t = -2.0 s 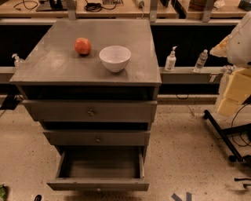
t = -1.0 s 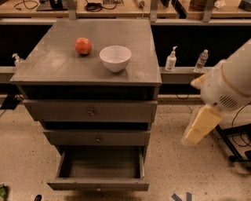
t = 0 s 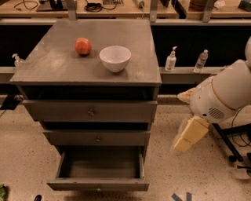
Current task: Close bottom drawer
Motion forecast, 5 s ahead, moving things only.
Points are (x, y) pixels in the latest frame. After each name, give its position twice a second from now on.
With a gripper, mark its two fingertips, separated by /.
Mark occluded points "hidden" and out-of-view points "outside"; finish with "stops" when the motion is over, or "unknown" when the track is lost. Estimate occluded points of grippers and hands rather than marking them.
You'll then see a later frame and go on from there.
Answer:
robot gripper with yellow fingers: (178, 96)/(175, 150) (147, 120)/(148, 170) (104, 160)/(105, 199) (103, 168)/(107, 199) (99, 179)/(105, 199) (94, 195)/(102, 199) (94, 199)/(101, 199) (95, 199)/(100, 199) (98, 197)/(101, 199) (101, 192)/(102, 199) (105, 186)/(104, 199)

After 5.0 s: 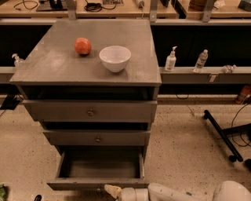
grey bottom drawer with knob: (100, 168) (100, 168) (100, 168) (100, 168) (100, 168) (100, 168) (100, 168) (100, 165) (100, 162) (101, 159) (101, 156)
robot gripper with yellow fingers: (105, 186)/(104, 199) (101, 191)/(101, 199) (98, 195)/(98, 199) (99, 197)/(99, 199) (99, 198)/(99, 199) (102, 196)/(102, 198) (106, 192)/(107, 194) (107, 187)/(107, 189) (107, 182)/(108, 185) (107, 178)/(107, 180) (105, 172)/(105, 175)

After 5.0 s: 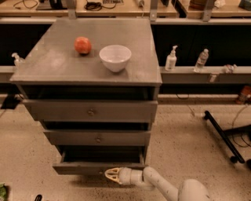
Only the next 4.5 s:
grey bottom drawer with knob: (101, 156) (101, 155) (102, 152) (102, 151) (102, 149) stops
robot gripper with yellow fingers: (105, 172)/(105, 175) (105, 171)/(105, 174) (105, 168)/(105, 170) (104, 162)/(105, 164) (104, 155)/(104, 157) (103, 152)/(103, 154) (104, 154)/(105, 156) (106, 161)/(107, 163) (104, 167)/(104, 169) (102, 170)/(102, 172)

